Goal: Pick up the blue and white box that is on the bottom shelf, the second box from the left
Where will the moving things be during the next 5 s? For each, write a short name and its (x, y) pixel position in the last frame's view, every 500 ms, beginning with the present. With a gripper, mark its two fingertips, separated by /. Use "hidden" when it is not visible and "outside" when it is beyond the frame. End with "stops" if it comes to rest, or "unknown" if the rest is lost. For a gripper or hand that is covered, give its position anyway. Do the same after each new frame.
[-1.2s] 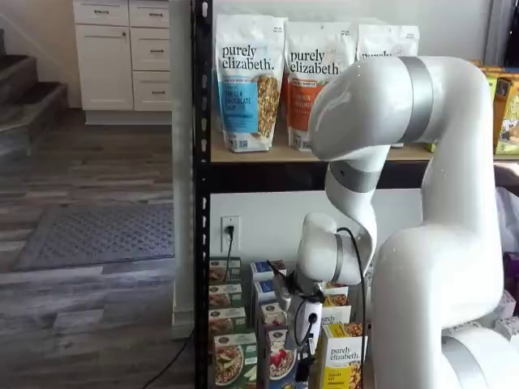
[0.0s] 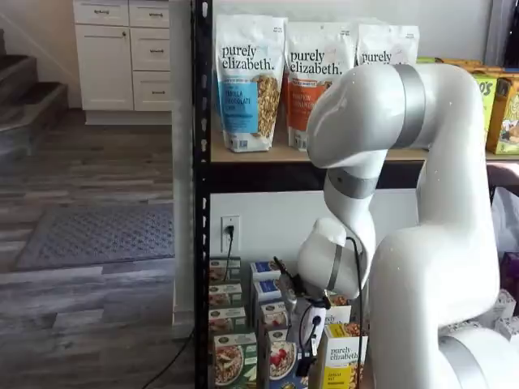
robot gripper: (300, 376)/(303, 369) (296, 380)/(299, 372) (290, 377)/(294, 370) (286, 370)/(290, 362) (287, 359)/(291, 352) (287, 352)/(291, 346) (288, 352)/(291, 346) (288, 357)/(291, 350) (289, 363)/(291, 354) stops

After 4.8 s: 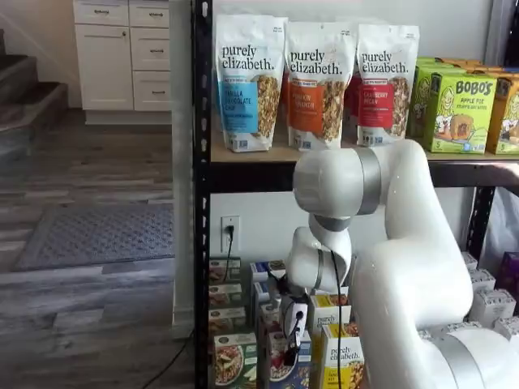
robot gripper: (288, 366)/(289, 356) (286, 365)/(289, 356) (286, 365)/(289, 356) (286, 365)/(289, 356) (285, 365)/(289, 357) (286, 365)/(289, 357) (287, 370)/(290, 361) (290, 371)/(294, 363) (289, 375)/(292, 367) (288, 368)/(291, 360) (288, 355)/(292, 347)

